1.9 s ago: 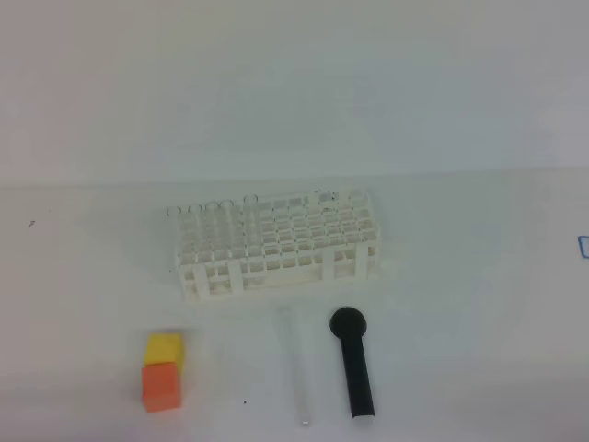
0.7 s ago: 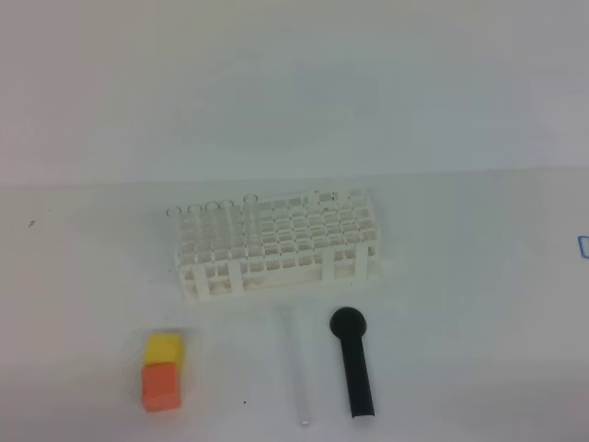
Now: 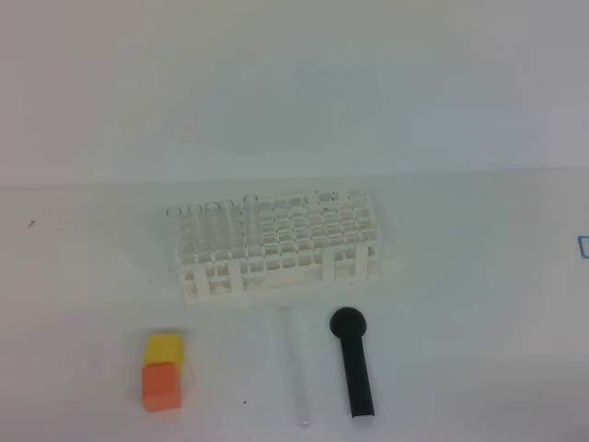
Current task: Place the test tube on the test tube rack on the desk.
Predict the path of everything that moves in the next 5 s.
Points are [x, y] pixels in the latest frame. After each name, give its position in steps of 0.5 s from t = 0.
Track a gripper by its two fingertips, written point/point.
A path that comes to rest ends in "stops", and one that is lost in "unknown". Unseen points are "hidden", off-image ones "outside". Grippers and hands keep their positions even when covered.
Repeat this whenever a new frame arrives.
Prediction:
left gripper: outside outside outside [129, 253]/[124, 235] [167, 283]/[151, 267] [206, 312]/[178, 299] [253, 337]/[216, 328] [289, 351]/[257, 357] [297, 347]/[259, 355] [308, 345]/[268, 352] [313, 370]/[274, 376]

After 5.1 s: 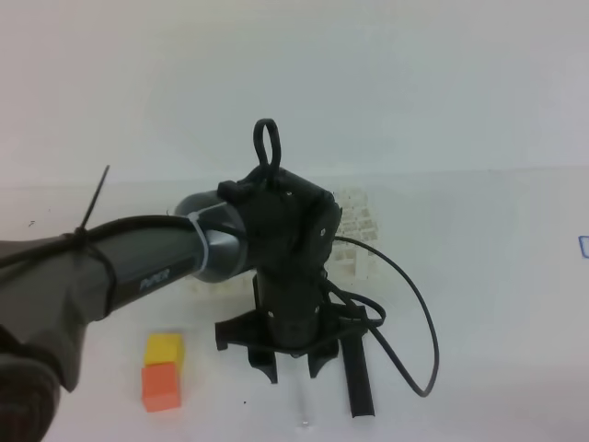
clear glass test tube: [295, 367] [298, 367] [298, 346] [283, 241] [249, 160] [264, 227] [286, 227] [317, 210] [319, 192] [290, 185] [285, 182]
left gripper: [313, 377]/[274, 382] [313, 384]/[286, 387] [309, 370]/[291, 370] [287, 266]/[271, 264] [247, 192]/[232, 187] [270, 249]/[251, 241] [293, 254]/[272, 243] [325, 243]/[306, 230] [329, 229]/[311, 214] [301, 221]/[285, 204] [299, 221]/[286, 202]

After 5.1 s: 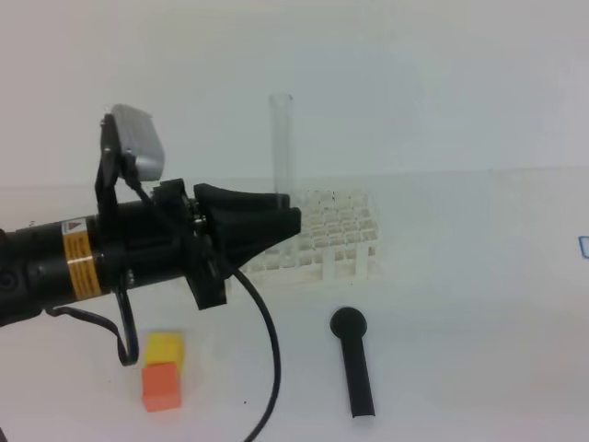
clear glass test tube: [283, 181] [274, 215] [258, 175] [277, 206] [302, 221] [321, 230] [321, 227] [317, 217] [312, 204] [309, 199] [308, 198]
left gripper: [298, 221]/[286, 202] [285, 250]/[275, 234] [277, 208]/[264, 195] [290, 247]/[279, 231] [312, 261]/[302, 242] [330, 268]/[320, 249] [330, 265]/[320, 246] [329, 254]/[318, 236] [327, 241]/[315, 224] [326, 235]/[314, 219] [325, 233]/[313, 216]
right gripper: outside [555, 319]/[563, 299] [457, 290]/[460, 271] [441, 223]/[444, 202] [420, 234]/[427, 206] [408, 240]/[417, 204] [385, 233]/[402, 184] [338, 211]/[356, 161] [296, 184]/[309, 142] [291, 169]/[306, 129] [285, 167]/[300, 136]

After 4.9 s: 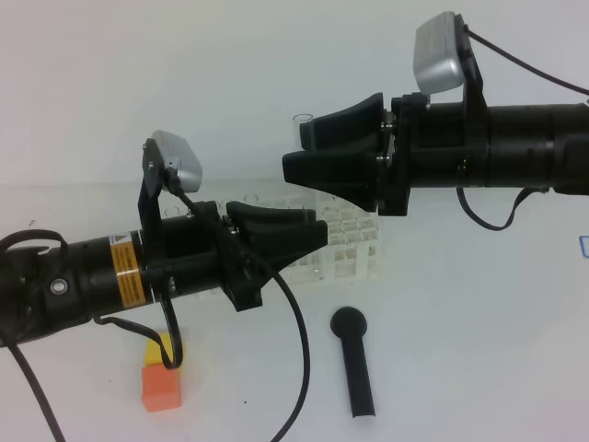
clear glass test tube: [308, 198] [307, 196] [321, 174] [365, 160] [417, 165] [432, 175] [421, 190] [411, 204] [408, 213] [407, 219] [404, 223]
left gripper: [325, 233]/[313, 216] [325, 232]/[313, 215] [322, 247]/[315, 235] [294, 239]/[288, 227] [264, 228]/[257, 208] outside outside outside outside [39, 281]/[28, 268] [38, 281]/[27, 268]
right gripper: [285, 168]/[302, 134] [285, 162]/[292, 144] [297, 142]/[304, 121] [337, 130]/[343, 108] [383, 141]/[390, 117] [398, 152]/[405, 128] [392, 163]/[400, 140] [386, 175]/[394, 152] [384, 182]/[392, 160] [383, 189]/[390, 167] [381, 196]/[387, 172]

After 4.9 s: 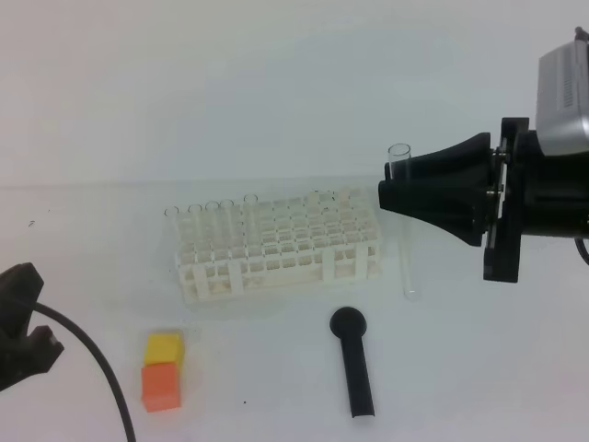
clear glass test tube: [405, 222] [402, 226] [402, 227] [402, 225] [411, 221] [434, 218] [458, 215] [466, 189] [405, 200] [360, 213] [358, 194]
right gripper: [381, 195]/[387, 171] [379, 200]/[385, 175] [379, 202]/[384, 177] [378, 199]/[383, 174] [386, 193]/[394, 169] [406, 190]/[418, 168] [427, 187]/[443, 168] [444, 159]/[466, 145] [380, 169]/[400, 154] [328, 186]/[345, 169] [336, 165]/[353, 151]

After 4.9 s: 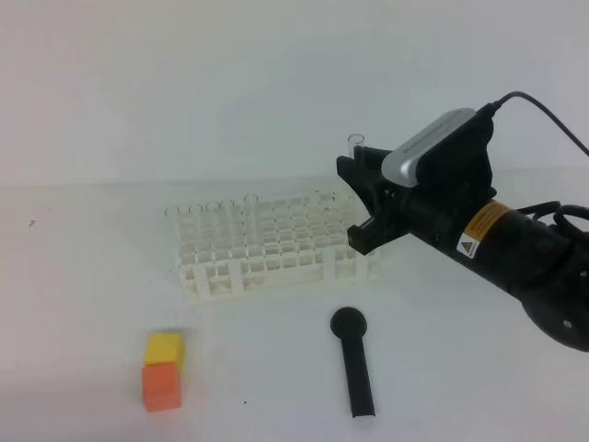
clear glass test tube: [363, 195] [342, 189] [319, 191] [294, 198] [278, 204] [275, 209] [271, 213] [271, 220] [274, 232] stops
right gripper: [340, 166]/[357, 152] [319, 162]/[336, 148] [297, 164]/[313, 150] [273, 171]/[288, 157] [258, 177]/[272, 163] [255, 181]/[270, 168] [252, 186]/[267, 172] [254, 196]/[268, 182] [254, 195]/[271, 179] [316, 123]/[329, 111] [380, 61]/[389, 51]

